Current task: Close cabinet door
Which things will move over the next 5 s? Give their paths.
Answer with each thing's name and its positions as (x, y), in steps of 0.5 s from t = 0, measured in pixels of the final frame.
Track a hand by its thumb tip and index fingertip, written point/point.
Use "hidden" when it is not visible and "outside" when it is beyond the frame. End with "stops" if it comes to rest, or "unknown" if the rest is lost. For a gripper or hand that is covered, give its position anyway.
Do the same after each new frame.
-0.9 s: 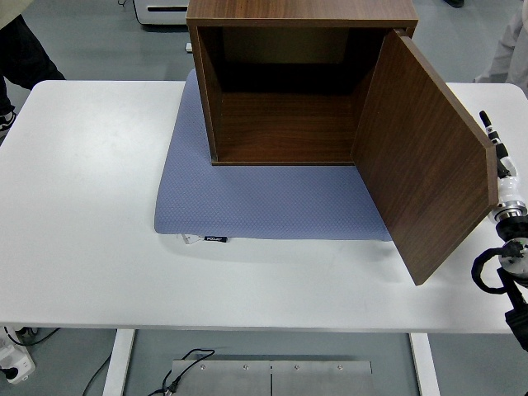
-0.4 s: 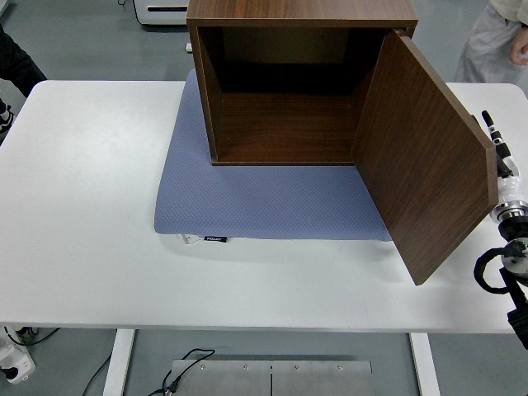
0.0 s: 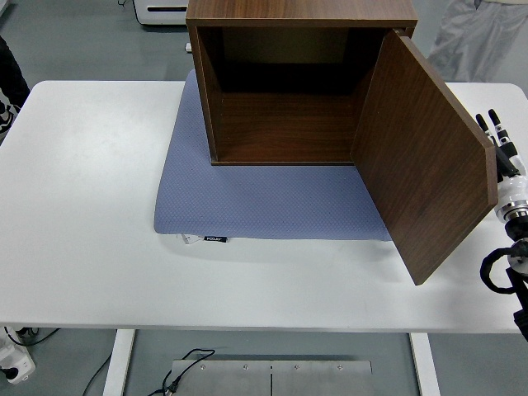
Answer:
brown wooden cabinet door with white handle: (422, 157) (422, 157) (422, 157) (422, 157) (422, 157) (422, 157) (416, 158) (402, 159) (379, 158) (353, 151) (325, 135)
black and white five-fingered robot hand: (475, 124)/(458, 136) (480, 124)/(467, 136) (488, 122)/(478, 134) (501, 131)/(492, 141) (520, 154)/(508, 153) (517, 182)/(500, 170) (490, 204)/(479, 181) (452, 220)/(448, 185) (414, 224)/(401, 188) (375, 216)/(356, 181) (342, 198)/(323, 163)

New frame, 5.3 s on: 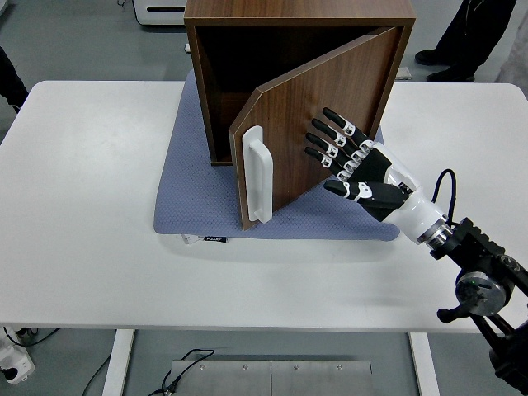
brown wooden cabinet door with white handle: (310, 123) (302, 115) (299, 106) (297, 98) (297, 93) stops
black and white five-fingered robot hand: (324, 185)/(306, 150) (299, 180)/(277, 143) (283, 158)/(263, 128) (267, 135)/(252, 112) (269, 118)/(259, 99) (279, 108)/(267, 95) (312, 133)/(293, 109) (400, 138)/(378, 110) (469, 123)/(453, 112) (463, 114)/(452, 121) (444, 106)/(430, 122)

